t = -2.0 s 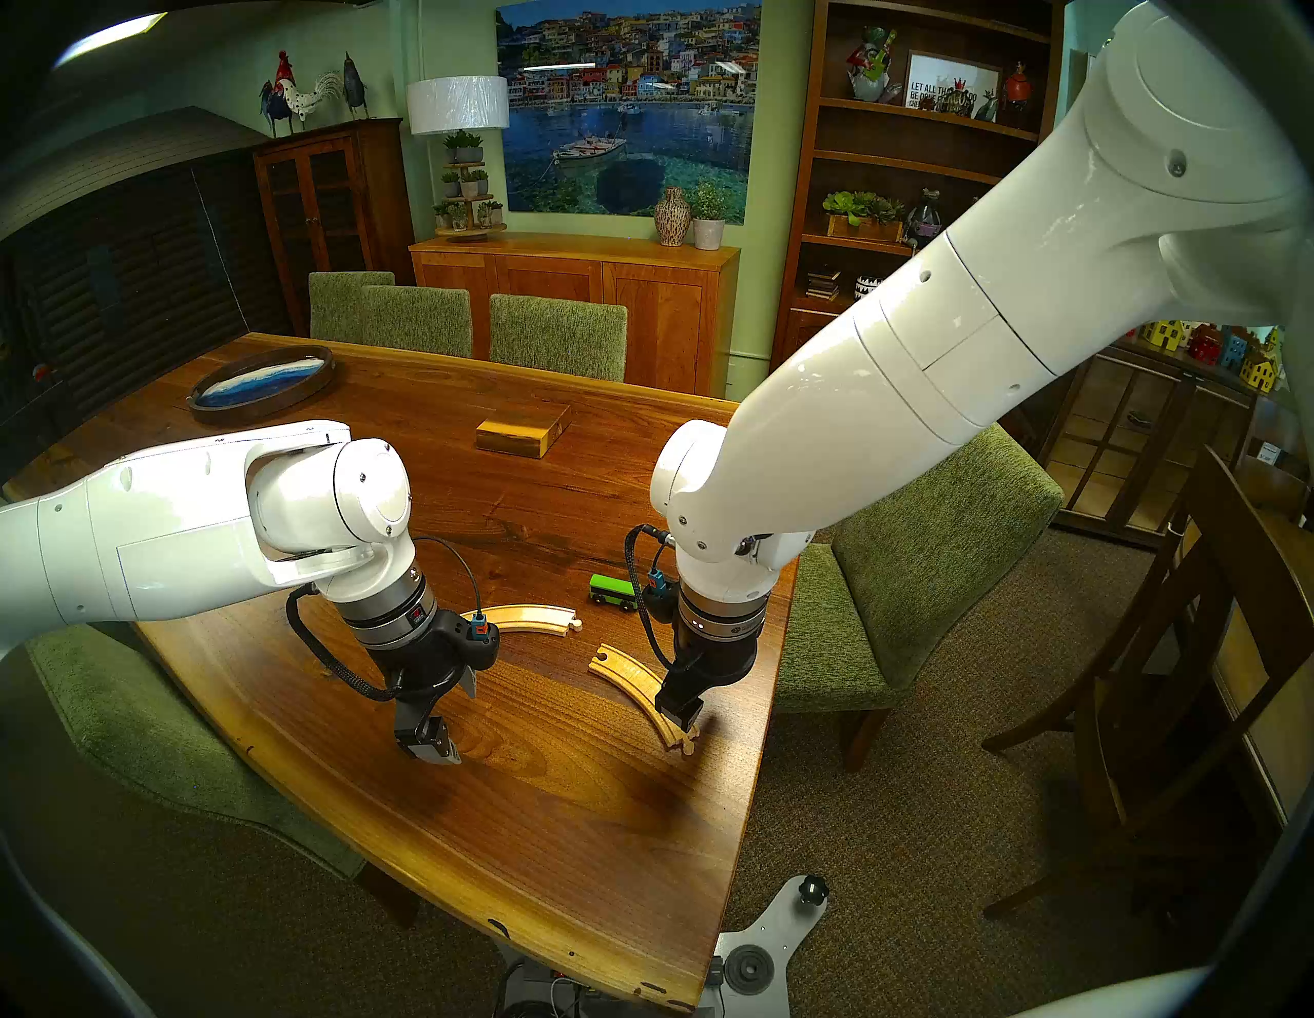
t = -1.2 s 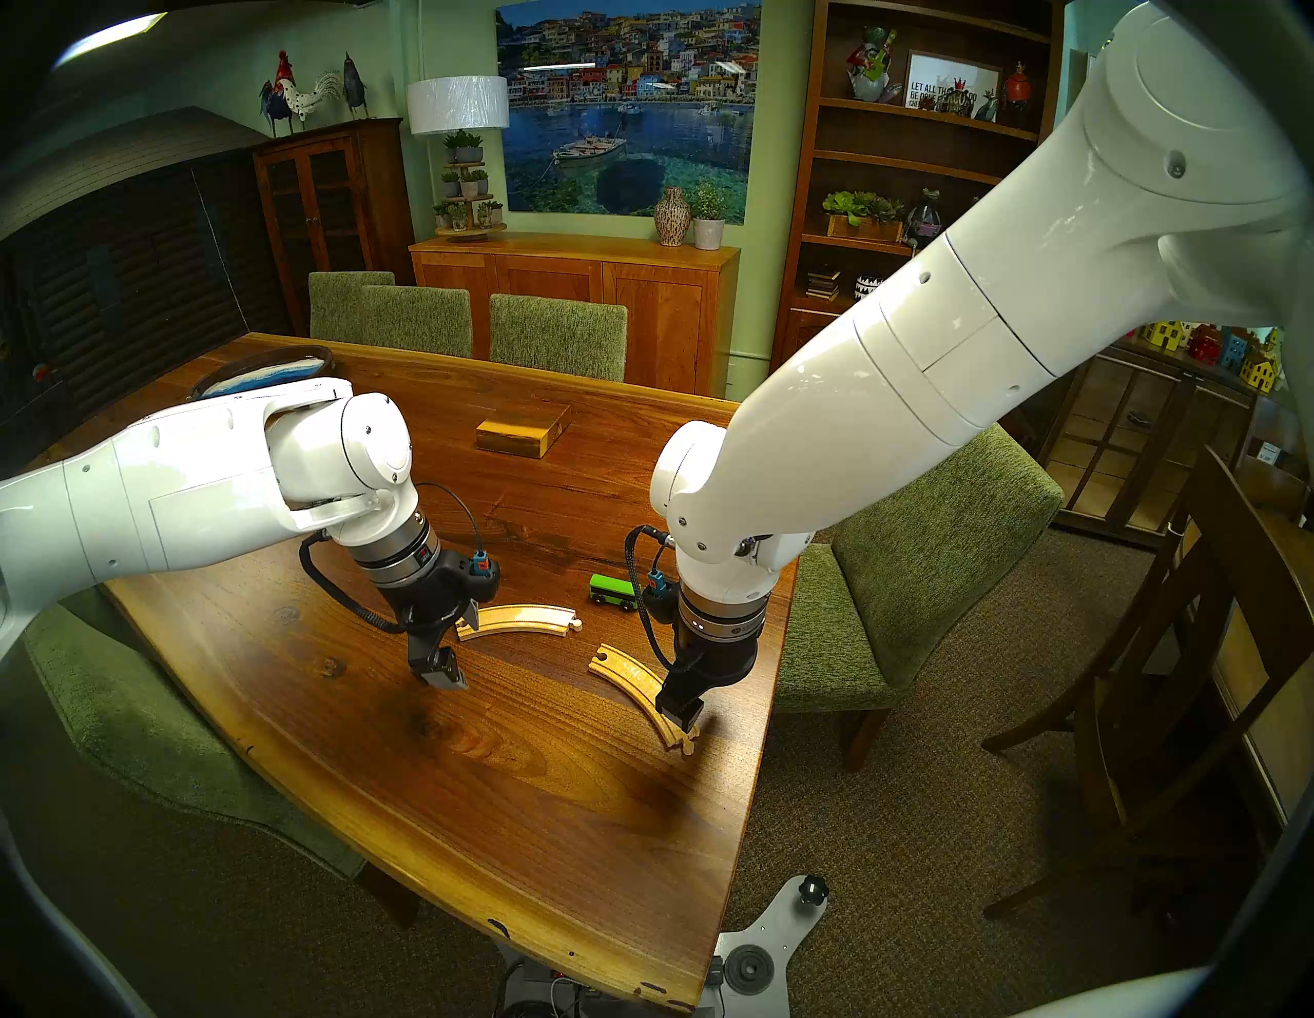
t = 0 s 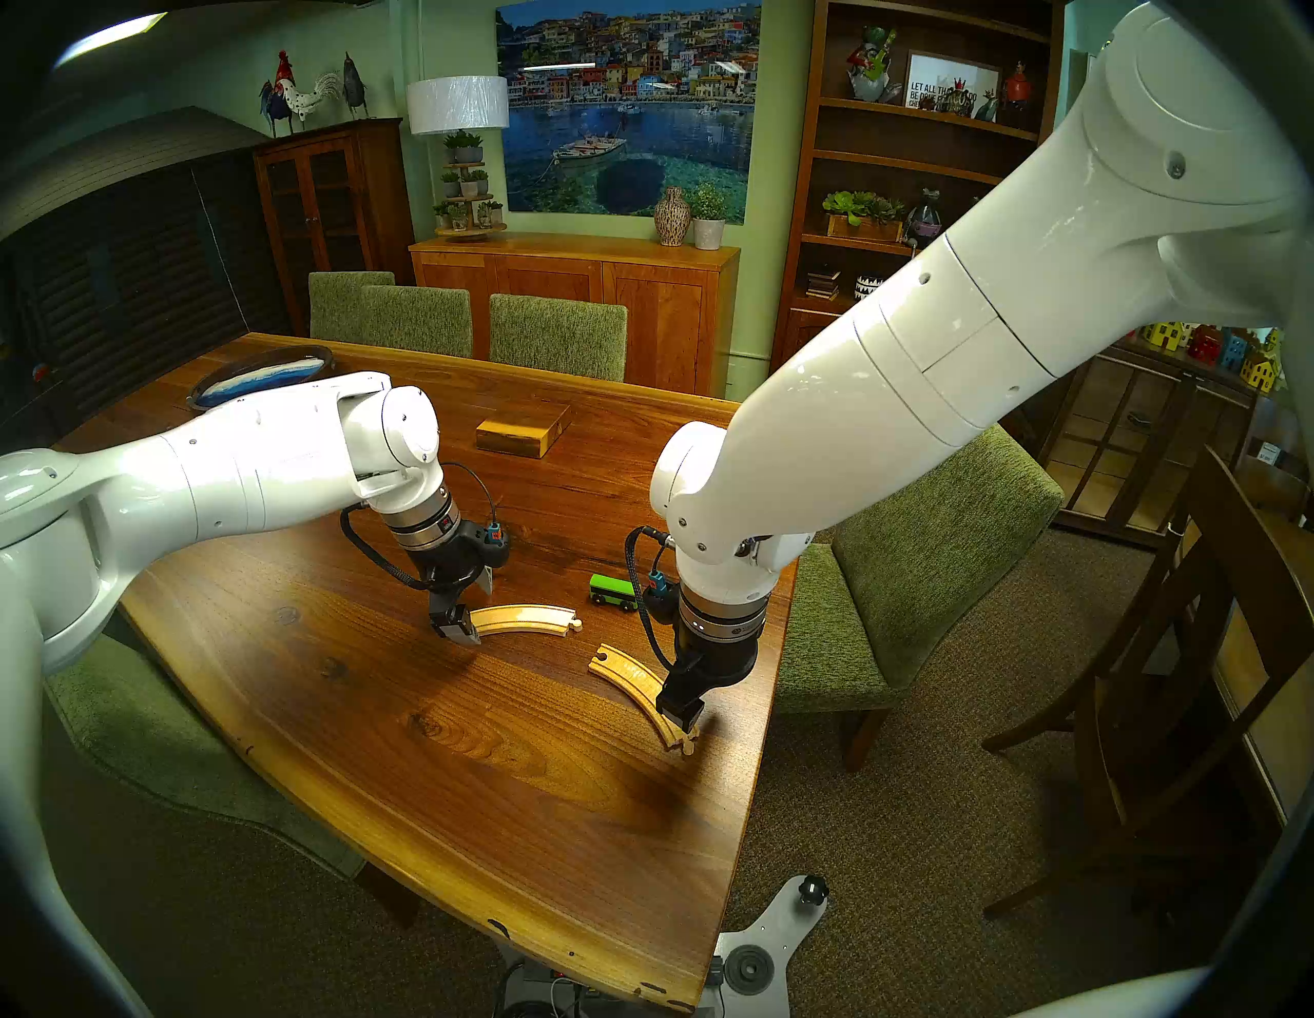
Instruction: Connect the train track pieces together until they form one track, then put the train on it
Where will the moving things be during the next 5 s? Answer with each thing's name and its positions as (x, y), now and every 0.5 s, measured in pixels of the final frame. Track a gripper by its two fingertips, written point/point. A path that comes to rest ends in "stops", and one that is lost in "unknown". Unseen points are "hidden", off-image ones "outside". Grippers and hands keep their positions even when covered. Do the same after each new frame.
curved wooden track piece: (519, 618) (519, 618) (511, 630) (501, 652) (502, 647) (519, 641) (533, 637) (538, 640) stops
robot's left gripper: (483, 576)/(470, 624) (491, 583)/(479, 632) (480, 607)/(475, 625) (467, 633)/(463, 645) (463, 622)/(460, 635) (480, 619)/(478, 632) (496, 612)/(494, 624) (508, 611)/(505, 624) (505, 615)/(505, 617) (507, 616)/(506, 621) (506, 596)/(488, 650)

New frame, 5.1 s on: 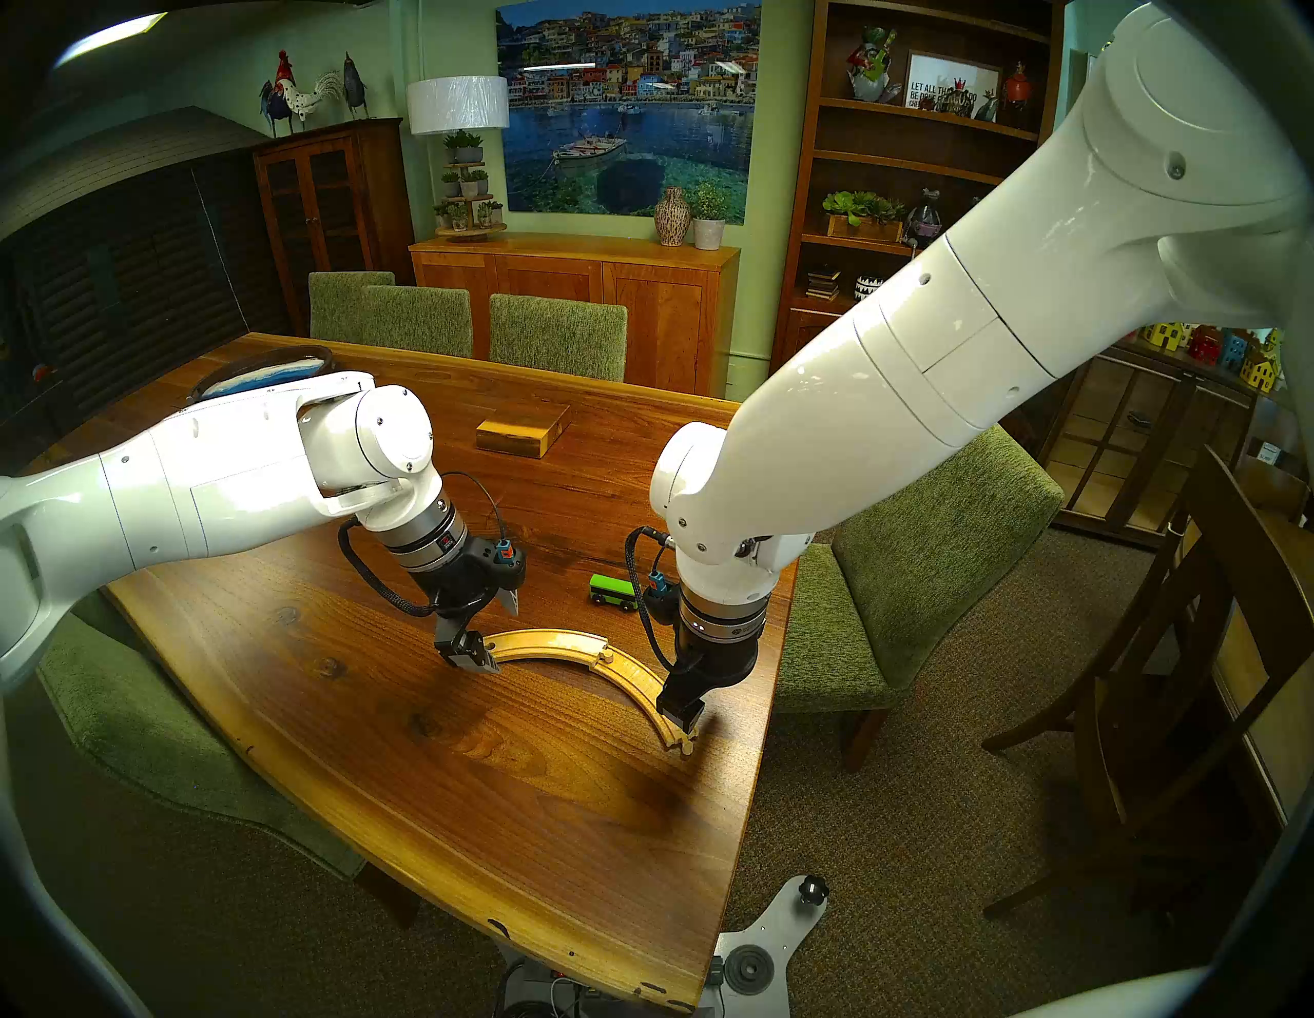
robot's left gripper: (504, 598)/(486, 652) (503, 599)/(484, 653) (499, 599)/(479, 652) (496, 600)/(475, 653) (494, 602)/(472, 654) (492, 600)/(471, 654) (496, 599)/(477, 653) (509, 594)/(492, 646) (520, 602)/(503, 652) (520, 617)/(511, 641) (517, 623)/(512, 637)
robot's right gripper: (731, 654)/(691, 707) (721, 647)/(680, 700) (699, 647)/(660, 697) (690, 663)/(651, 711) (693, 665)/(653, 711) (679, 679)/(668, 691) stops

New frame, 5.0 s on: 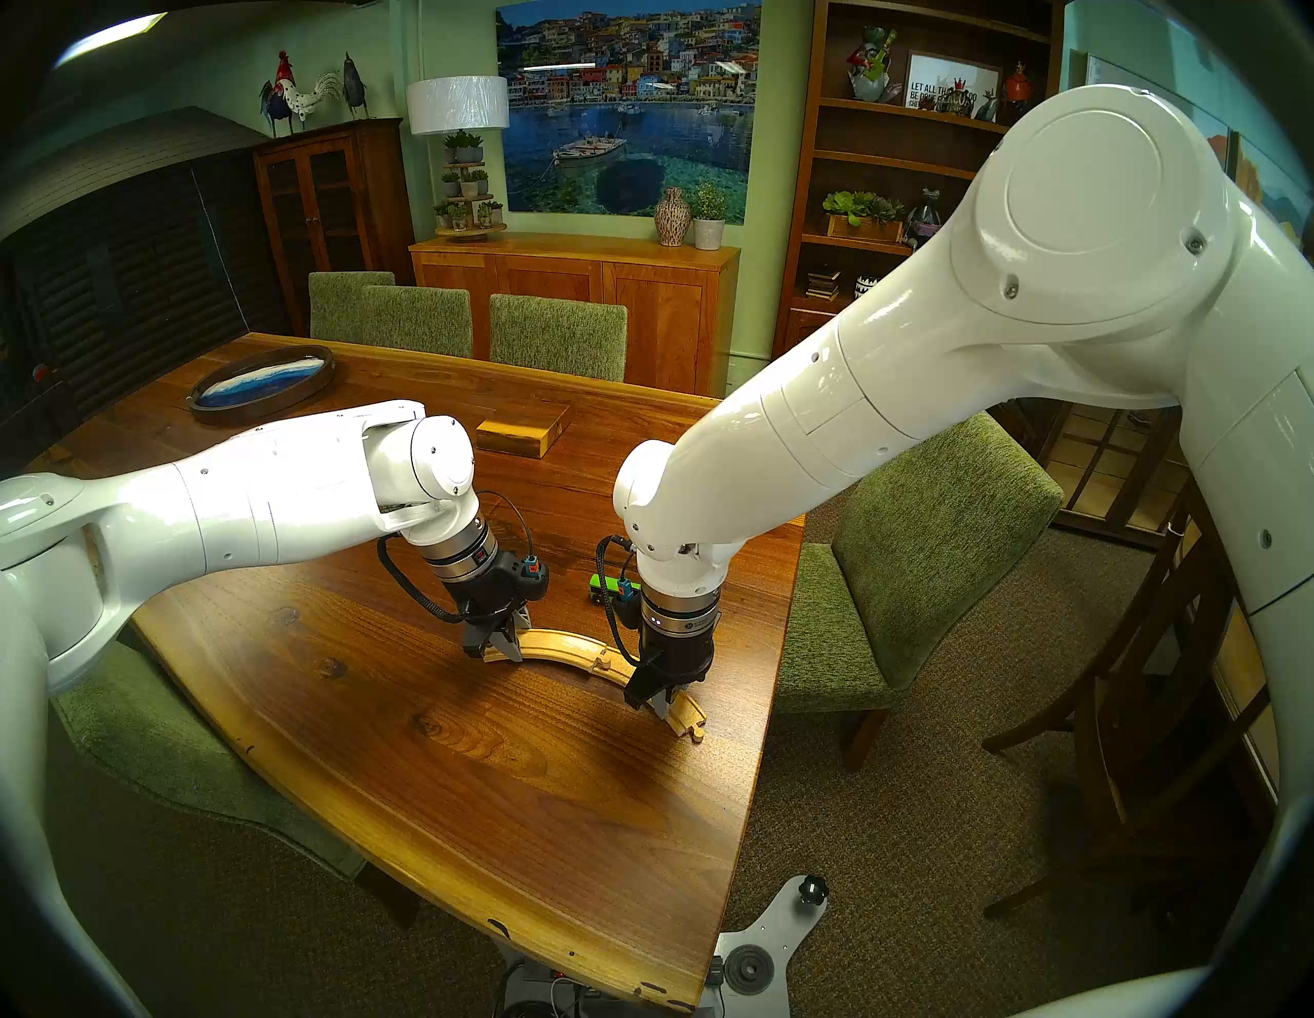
robot's left gripper: (517, 623)/(512, 637) (508, 626)/(504, 640) (504, 624)/(500, 638) (505, 625)/(503, 638) (499, 622)/(498, 636) (499, 626)/(498, 640) (501, 631)/(500, 645) (504, 630)/(503, 643) (505, 630)/(504, 643) (511, 610)/(508, 659) (505, 589)/(502, 637)

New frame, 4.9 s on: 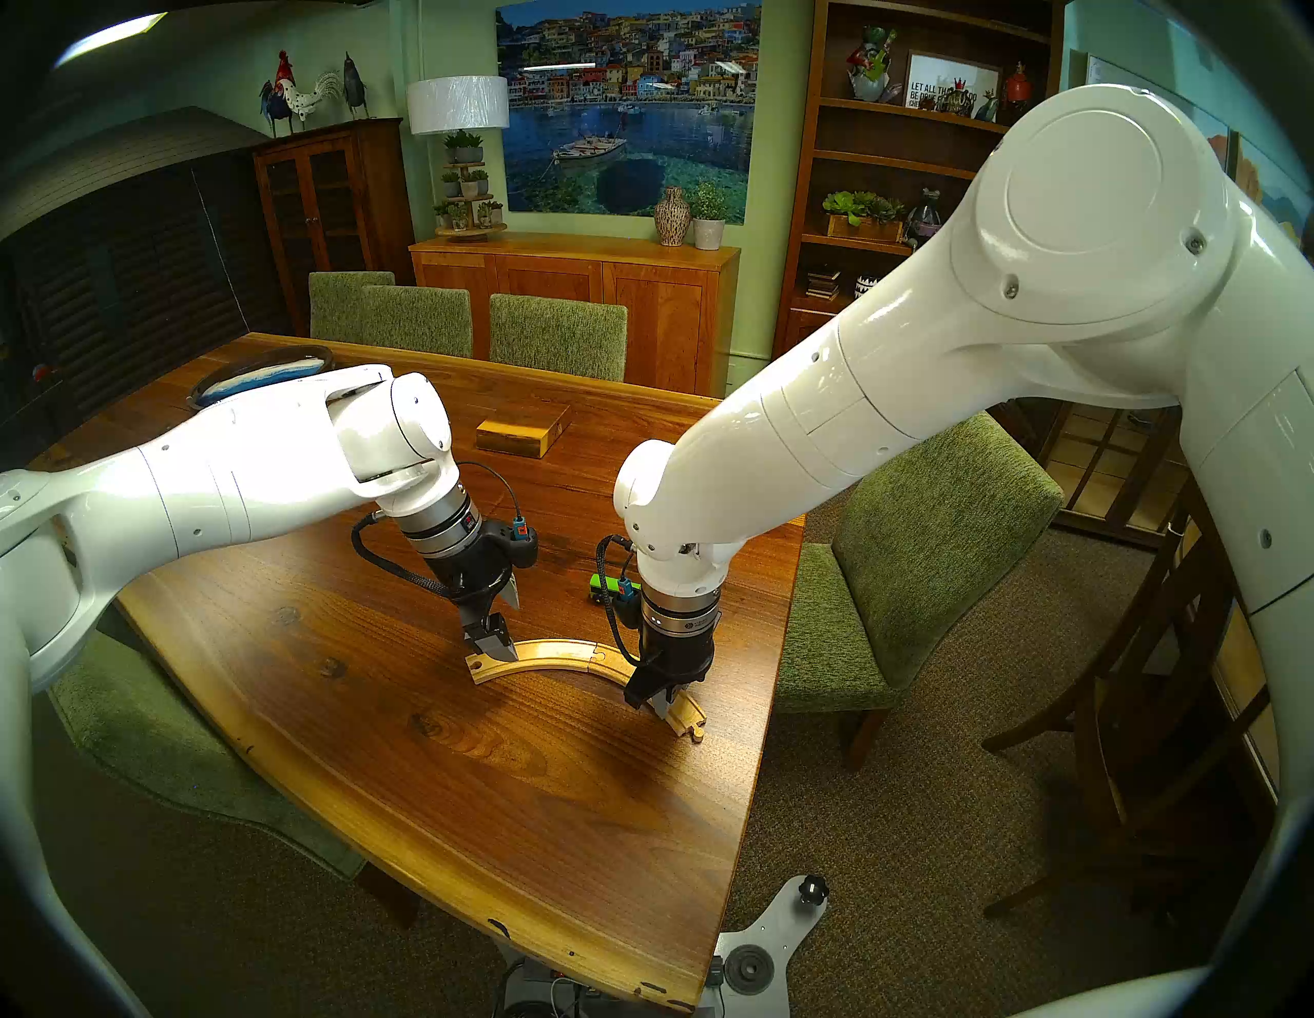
robot's left gripper: (506, 590)/(504, 638) (501, 593)/(492, 641) (500, 593)/(490, 642) (501, 593)/(491, 642) (488, 585)/(479, 633) (466, 581)/(455, 629) (434, 573)/(425, 620) stops
robot's right gripper: (678, 680)/(670, 689) (678, 680)/(670, 689) (690, 671)/(672, 693) (698, 648)/(661, 694) (717, 591)/(681, 634) (696, 549)/(666, 590) (667, 543)/(642, 584) (647, 537)/(625, 578) (635, 536)/(615, 576) (632, 542)/(613, 583) (630, 561)/(620, 581)

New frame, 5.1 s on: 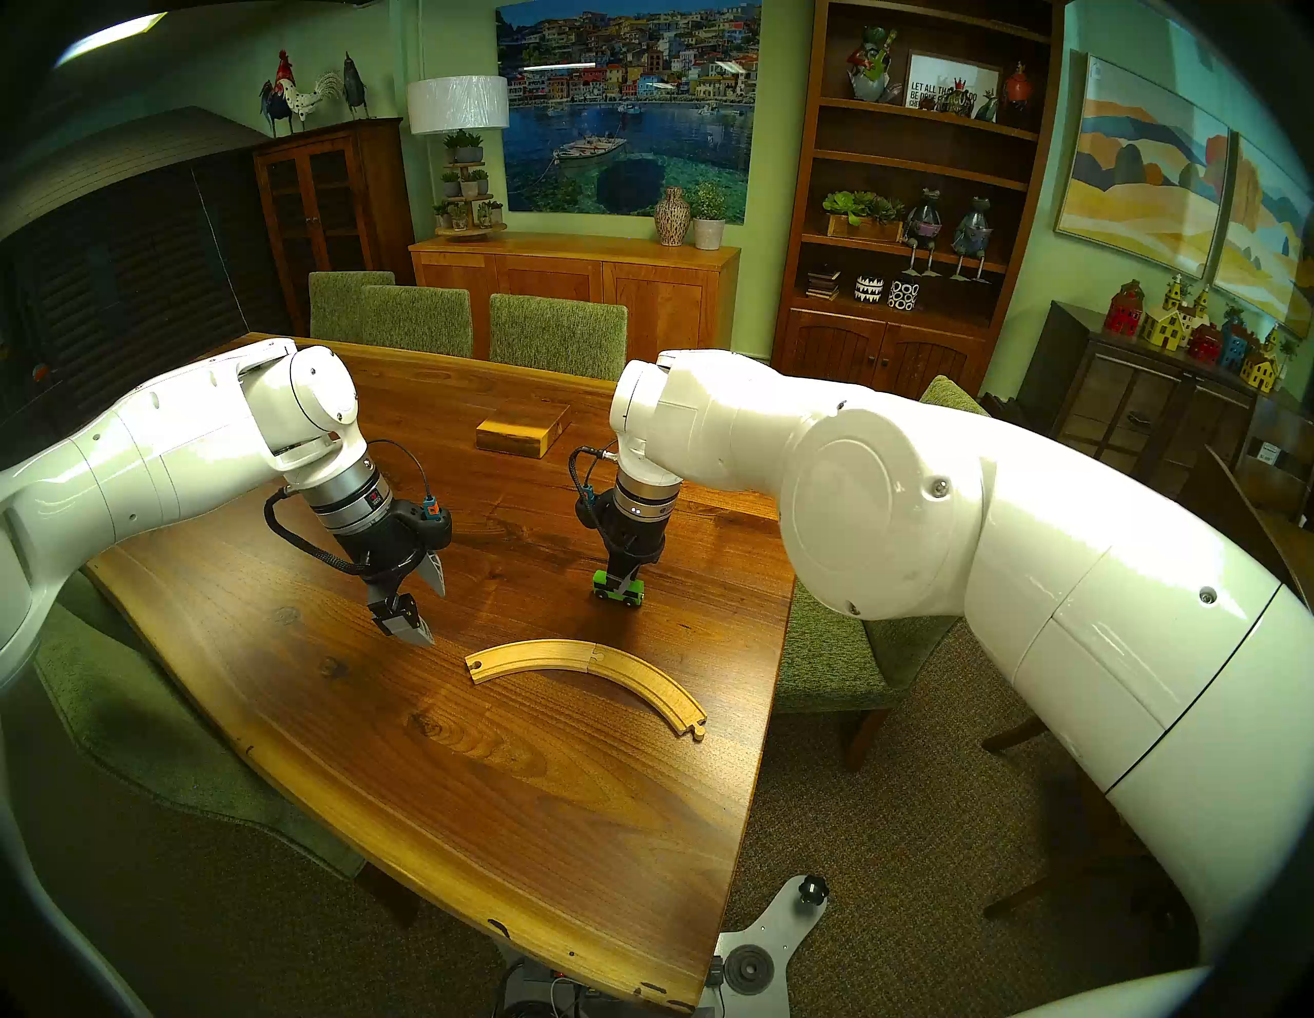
green toy train: (618, 589) (635, 600) (652, 611) (669, 622) (665, 645) (659, 666) (652, 676) (650, 669) (649, 657) stops
robot's right gripper: (629, 565)/(623, 577) (635, 570)/(633, 573) (662, 554)/(660, 557) (673, 601)/(671, 604) (675, 625)/(673, 628) (662, 634)/(659, 636) (663, 650)/(661, 653) (657, 639)/(655, 642) stops

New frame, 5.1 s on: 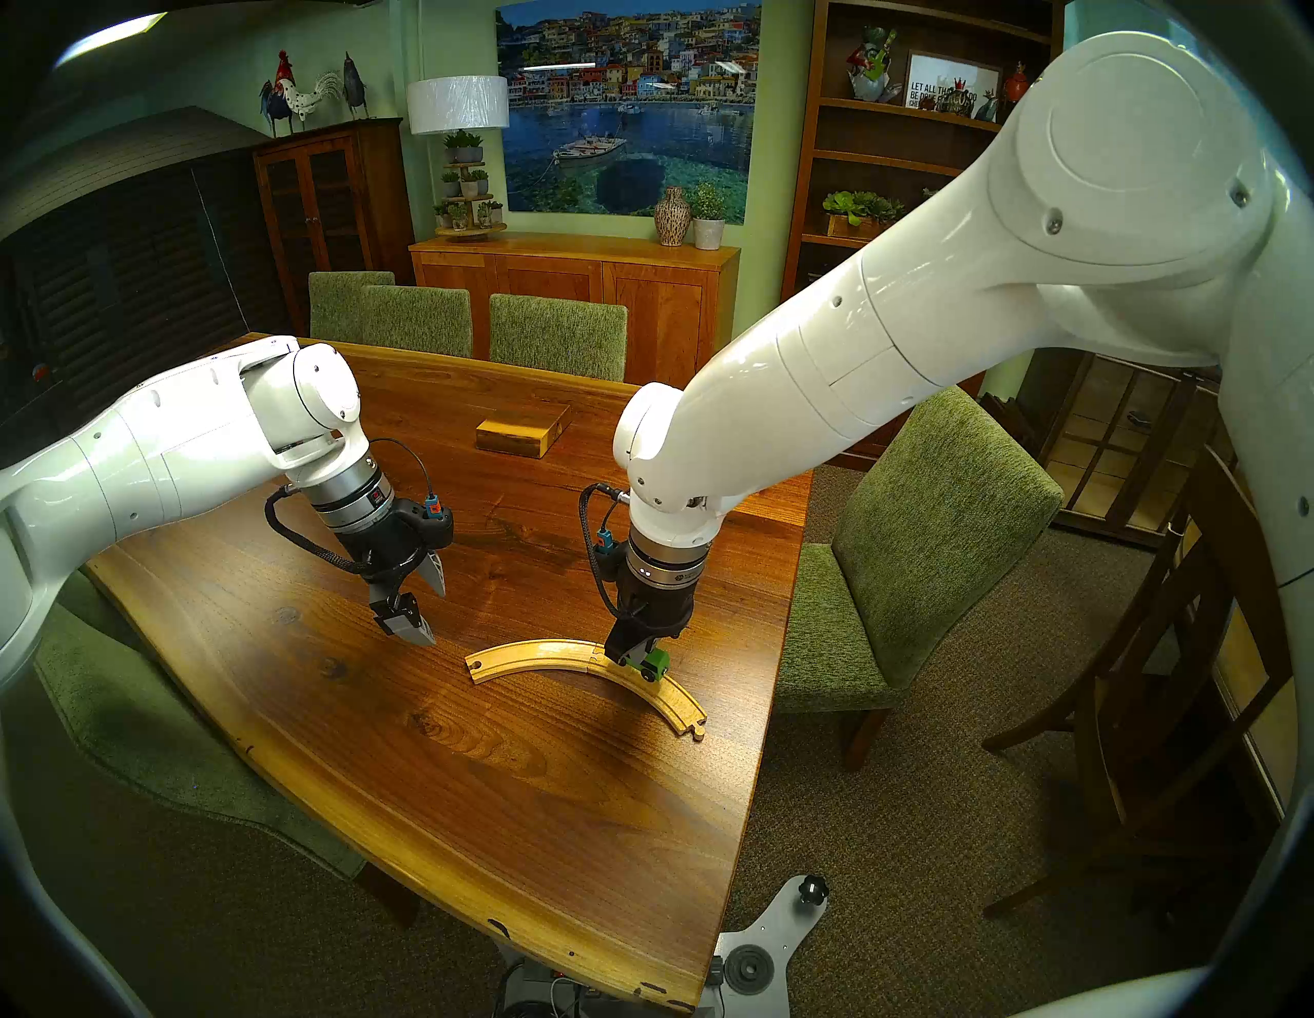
green toy train: (641, 659) (638, 663) (637, 667) (637, 666) (637, 665) (637, 665) (636, 665) (632, 662) (622, 658) (597, 650) (577, 647)
robot's right gripper: (649, 637)/(646, 640) (646, 641)/(644, 644) (645, 645)/(642, 648) (647, 645)/(642, 650) (669, 631)/(633, 677) (689, 642)/(652, 690) (682, 648)/(673, 660) (676, 657)/(675, 658) (665, 646)/(664, 647) (638, 633)/(637, 634) (603, 624)/(602, 625)

